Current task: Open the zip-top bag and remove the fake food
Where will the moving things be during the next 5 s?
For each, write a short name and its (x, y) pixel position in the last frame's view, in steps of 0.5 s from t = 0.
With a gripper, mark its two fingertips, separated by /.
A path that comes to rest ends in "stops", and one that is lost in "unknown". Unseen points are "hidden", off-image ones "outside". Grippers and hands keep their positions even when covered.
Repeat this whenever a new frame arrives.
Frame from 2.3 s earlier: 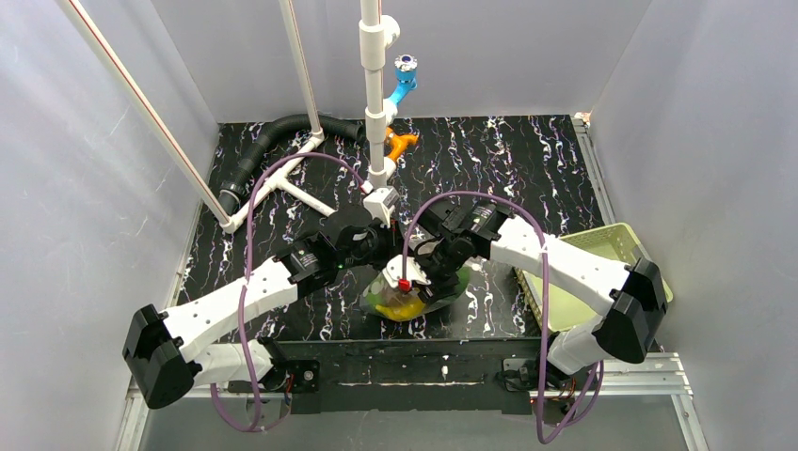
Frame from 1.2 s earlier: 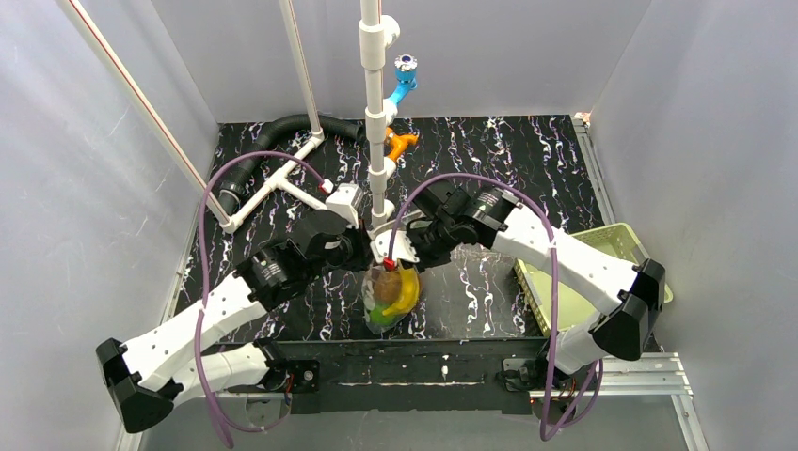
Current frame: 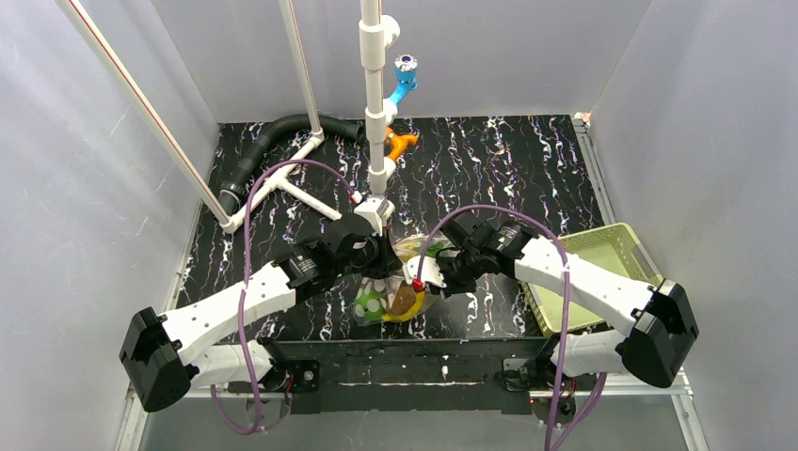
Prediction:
robot's left gripper: (399, 262)/(400, 263) (401, 261)/(402, 261) (407, 263)/(408, 263) (409, 265)/(410, 265) (412, 265)/(413, 265) (414, 266)/(415, 266) (416, 264)/(417, 265) (416, 265)/(417, 266) (418, 265)/(419, 265) stops
robot's right gripper: (442, 294)/(441, 291) (458, 310)/(452, 289) (472, 308)/(467, 283) (472, 298)/(469, 272) (454, 288)/(452, 266) (440, 271)/(442, 253) (434, 270)/(439, 254) (429, 267)/(438, 254) (421, 268)/(430, 256) (417, 271)/(427, 258) (410, 268)/(420, 258)

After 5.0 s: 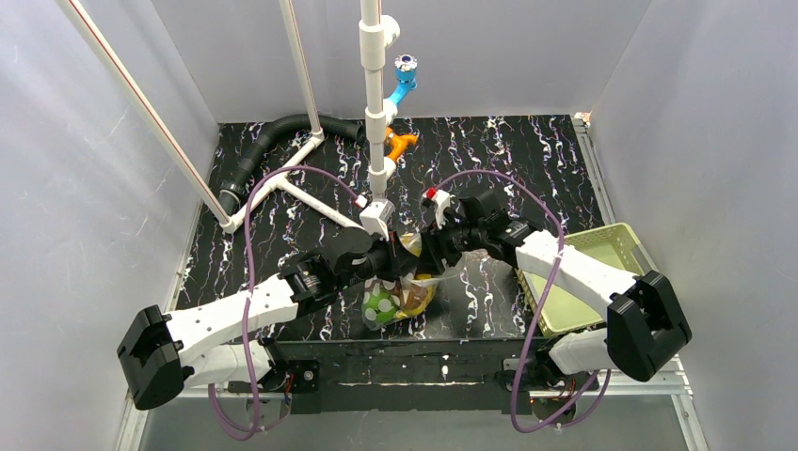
yellow banana bunch: (419, 284) (420, 283) (419, 282) (419, 281) (422, 280) (423, 278) (425, 275) (427, 269) (430, 264) (436, 253) (439, 247)
robot's left gripper: (419, 260)/(420, 260) (419, 259)/(420, 260) (405, 255)/(406, 255) (398, 253)/(399, 253) stops
robot's right gripper: (413, 269)/(423, 258) (411, 266)/(418, 259) (414, 268)/(420, 260) (417, 268)/(422, 260) (422, 265)/(426, 258) (425, 263)/(429, 256) (427, 263)/(431, 255) (429, 253)/(433, 244) (430, 247)/(435, 235) (434, 238)/(439, 226) (437, 230)/(442, 218)

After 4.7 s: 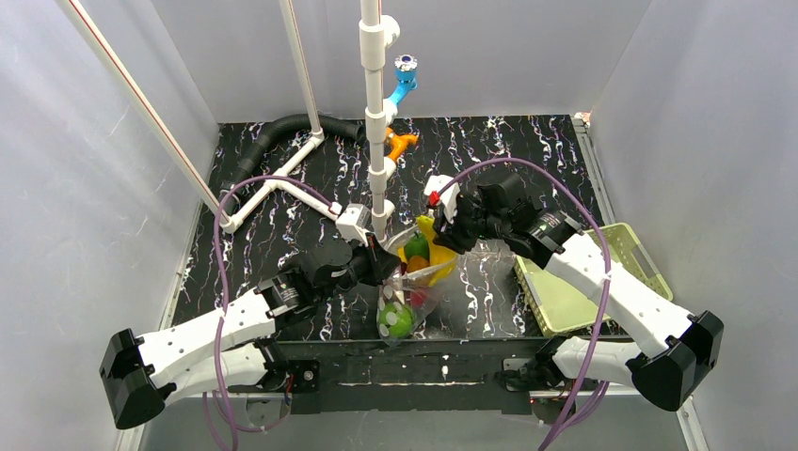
yellow banana bunch: (436, 252) (440, 244) (442, 238) (443, 234) (444, 229) (443, 221) (449, 213) (462, 210) (476, 212) (486, 214) (490, 216)
robot's right gripper: (434, 238)/(439, 226) (437, 230)/(442, 218) (440, 224)/(445, 211) (440, 221)/(445, 207) (440, 216)/(445, 203) (439, 208)/(445, 194) (450, 200)/(457, 188) (472, 199)/(479, 188) (482, 201)/(489, 191) (491, 202)/(500, 193) (496, 203)/(505, 194)

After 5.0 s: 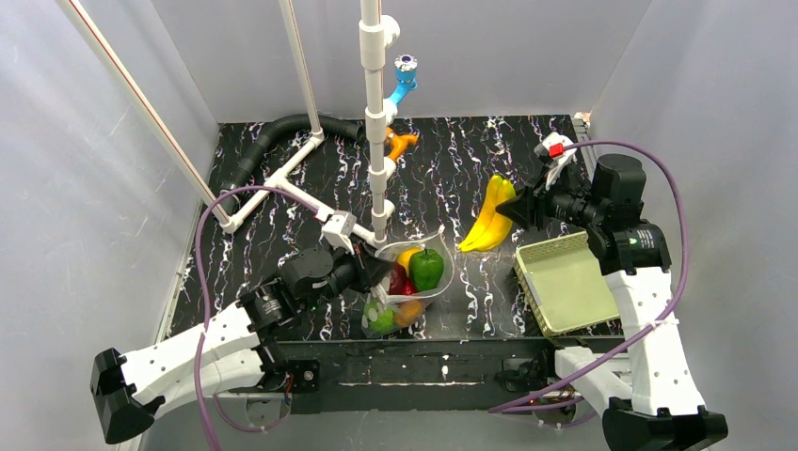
yellow banana bunch: (490, 216) (494, 217) (500, 218) (507, 218) (519, 218) (530, 218) (538, 224) (543, 231) (549, 238) (555, 246) (557, 250)
robot's right gripper: (498, 204)/(507, 196) (502, 205)/(512, 197) (508, 207)/(518, 199) (516, 207)/(527, 200) (530, 207)/(542, 203) (544, 203)/(557, 201) (553, 211)/(566, 211) (562, 221)/(575, 221) (576, 228)/(589, 230) (575, 233)/(587, 235) (572, 239)/(583, 241)

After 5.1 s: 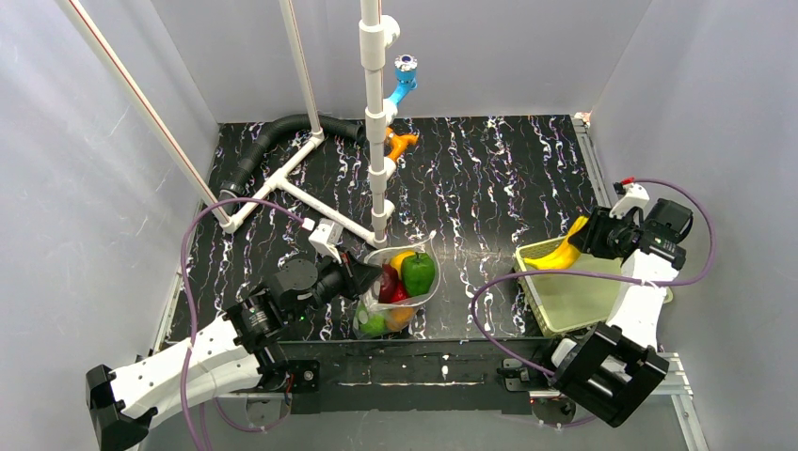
yellow banana bunch: (557, 250) (556, 252) (555, 253) (557, 256) (561, 262) stops
robot's right gripper: (572, 238)/(584, 240) (572, 239)/(583, 241) (572, 240)/(587, 243) (570, 240)/(591, 244) (566, 239)/(597, 246) (566, 238)/(598, 242) (557, 235)/(586, 233) (529, 234)/(554, 222) (498, 242)/(515, 218) (481, 264)/(489, 231) (474, 278)/(475, 242)

